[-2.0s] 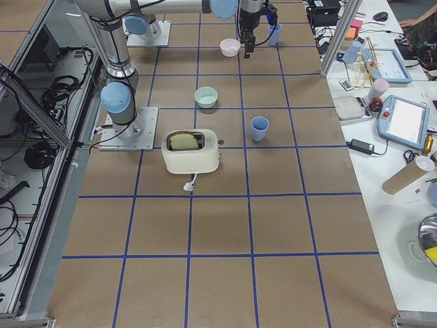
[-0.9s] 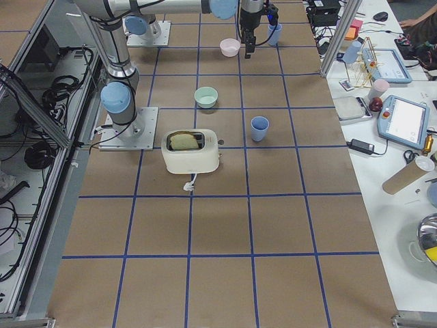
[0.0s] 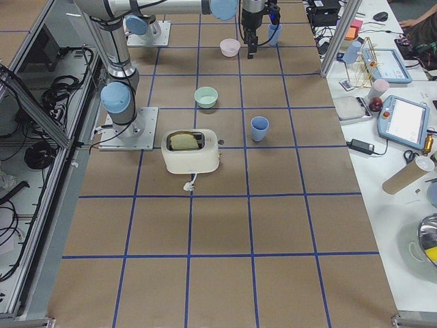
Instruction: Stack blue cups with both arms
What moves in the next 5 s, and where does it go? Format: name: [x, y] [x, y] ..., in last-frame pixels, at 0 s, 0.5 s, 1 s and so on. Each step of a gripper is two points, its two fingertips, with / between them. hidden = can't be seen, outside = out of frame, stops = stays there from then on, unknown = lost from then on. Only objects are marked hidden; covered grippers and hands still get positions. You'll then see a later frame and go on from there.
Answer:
blue cup: [274, 34] [274, 33] [274, 32] [274, 32] [273, 41] [258, 54] [246, 65] [245, 67] [244, 68] hidden hidden
robot's left gripper: [269, 6]/[271, 16] [274, 18]/[276, 27] [274, 27]/[275, 33] [276, 29]/[276, 30] [276, 37]/[276, 38] [260, 60]/[260, 60] [248, 65]/[248, 65] [247, 63]/[248, 67] [255, 35]/[258, 46] [251, 0]/[251, 9] outside
robot's right gripper: [247, 45]/[250, 58] [247, 45]/[250, 58] [246, 45]/[250, 58] [246, 45]/[250, 59] [246, 45]/[250, 59] [246, 45]/[249, 59] [246, 45]/[249, 59] [246, 45]/[249, 59] [247, 48]/[250, 62] [258, 80]/[259, 96] [264, 110]/[265, 126]

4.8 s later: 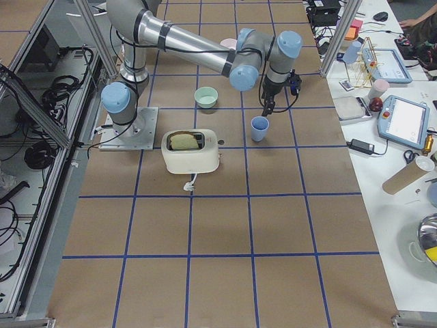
blue cup: [259, 128] [259, 128] [259, 128] [259, 127] [259, 106] [260, 83] [254, 69] [249, 54] [247, 54] [246, 57] [245, 60]
robot's left gripper: outside/[242, 1] outside outside stops
robot's right gripper: [264, 99]/[264, 115] [264, 117]/[265, 133] [259, 123]/[260, 138] [258, 130]/[259, 135] [262, 122]/[262, 123] [261, 86]/[261, 87] [252, 53]/[252, 54] [247, 51]/[247, 52] [247, 55]/[247, 56] [246, 58]/[246, 59] [257, 52]/[256, 61]

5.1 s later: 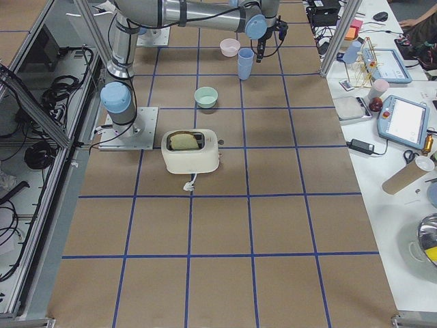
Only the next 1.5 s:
robot's right gripper: [259, 52]/[258, 62] [263, 52]/[264, 66] [239, 45]/[241, 59] [237, 44]/[239, 58]

